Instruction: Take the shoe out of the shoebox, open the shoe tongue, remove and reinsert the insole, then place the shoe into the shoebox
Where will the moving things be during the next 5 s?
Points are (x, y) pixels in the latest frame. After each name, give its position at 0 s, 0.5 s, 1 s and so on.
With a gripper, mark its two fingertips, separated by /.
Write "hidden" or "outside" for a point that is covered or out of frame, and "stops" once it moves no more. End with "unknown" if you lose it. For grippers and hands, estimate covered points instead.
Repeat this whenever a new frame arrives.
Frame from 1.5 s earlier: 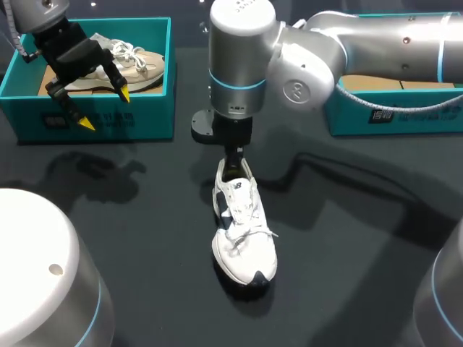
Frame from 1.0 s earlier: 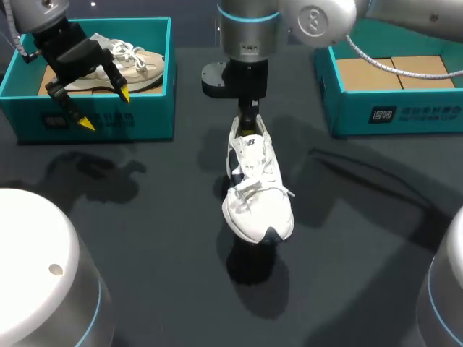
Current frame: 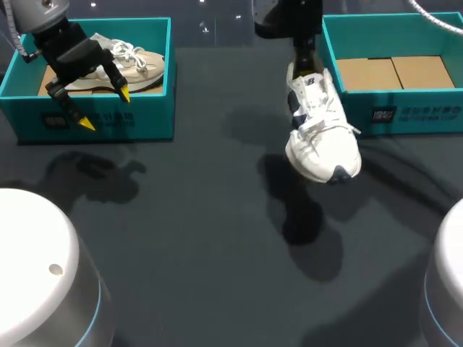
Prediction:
white and navy sneaker: (322, 127) (365, 96) (408, 65) (445, 37) (453, 34) (454, 38) (443, 42) (433, 42) (417, 42) (407, 40) (407, 51)
robot's right gripper: (305, 78)/(305, 73) (359, 35)/(358, 31) (376, 22)/(375, 17) outside outside outside outside outside outside outside outside

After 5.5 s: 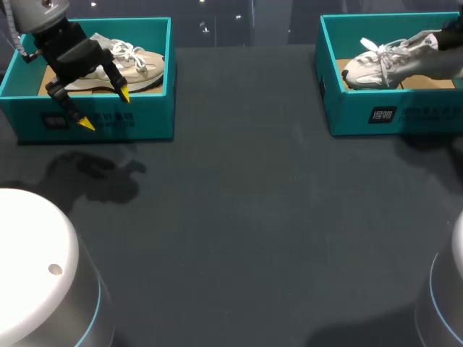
white and navy sneaker: (406, 62) (405, 73) (404, 83) (404, 90) stops
robot's left gripper: (124, 104)/(94, 129) (124, 104)/(94, 129) (124, 104)/(94, 129) (124, 104)/(94, 129) (124, 104)/(94, 129) (124, 104)/(94, 129) (124, 104)/(94, 129) (124, 104)/(94, 129) (124, 104)/(94, 129) (124, 104)/(94, 129) (118, 93)/(83, 116)
robot's right gripper: outside outside (461, 80)/outside (453, 90)/(459, 90) (451, 94)/(457, 93) (445, 95)/(460, 93) (440, 92)/outside (436, 71)/outside (438, 52)/outside (434, 42)/outside (435, 42)/outside

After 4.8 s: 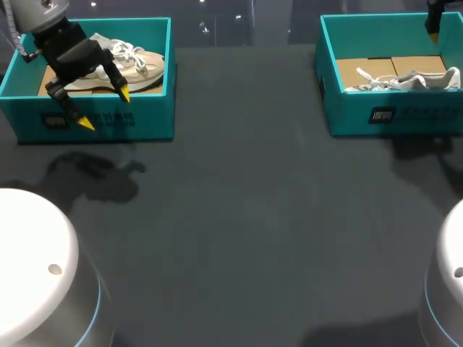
robot's left gripper: (124, 103)/(93, 128) (102, 72)/(65, 87) (100, 62)/(62, 71) (79, 56)/(42, 62) (83, 50)/(47, 55) (82, 42)/(47, 46) (82, 36)/(48, 39) (73, 41)/(39, 42) (71, 49)/(46, 50) (66, 55)/(43, 54) (68, 63)/(46, 62)

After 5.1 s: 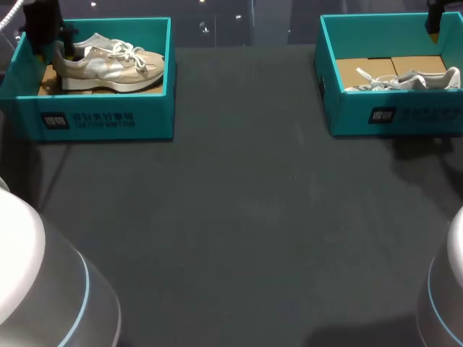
beige sneaker: (107, 66) (108, 65) (106, 57) (99, 37) (93, 20) (83, 6) (88, 16) (86, 29) (101, 62) (110, 85) (143, 124)
robot's left gripper: (67, 64)/(46, 63) (67, 69)/(51, 68) (59, 67)/(53, 67) (48, 45)/(42, 45) (39, 28)/(33, 28) (31, 14)/(24, 14) (28, 16)/(20, 15) (21, 30)/(13, 29) (27, 60)/(19, 58) (41, 83)/(33, 81) (70, 121)/(62, 120)

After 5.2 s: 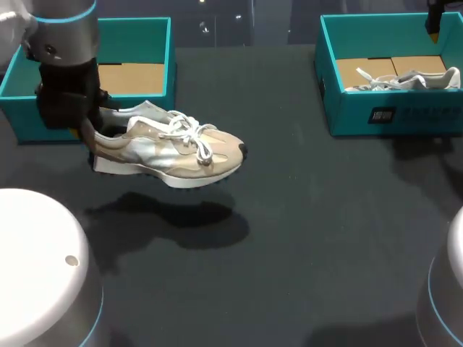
beige sneaker: (164, 147) (191, 167) (217, 188) (243, 207) (263, 215) (268, 218) stops
robot's left gripper: (91, 140)/(83, 138) (97, 145)/(89, 143) (140, 181)/(132, 180) (172, 199)/(165, 197) (195, 207)/(187, 205) (202, 210)/(195, 208) (206, 213)/(189, 210) (217, 200)/(176, 200) (184, 179)/(140, 190) (172, 171)/(134, 190) (160, 165)/(131, 190)

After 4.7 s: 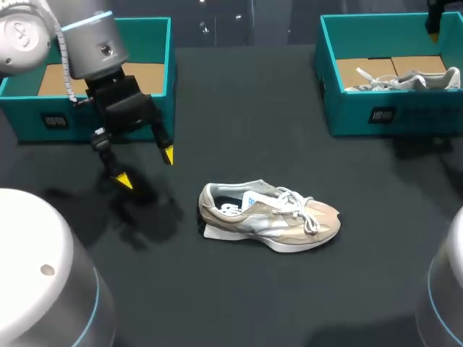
robot's left gripper: (166, 166)/(131, 188) (154, 173)/(129, 199) (152, 181)/(133, 209) (152, 188)/(139, 217) (158, 192)/(148, 222) (164, 192)/(156, 222) (177, 195)/(172, 225) (189, 194)/(188, 225) (200, 199)/(200, 230) (213, 200)/(212, 232) (222, 201)/(220, 233)

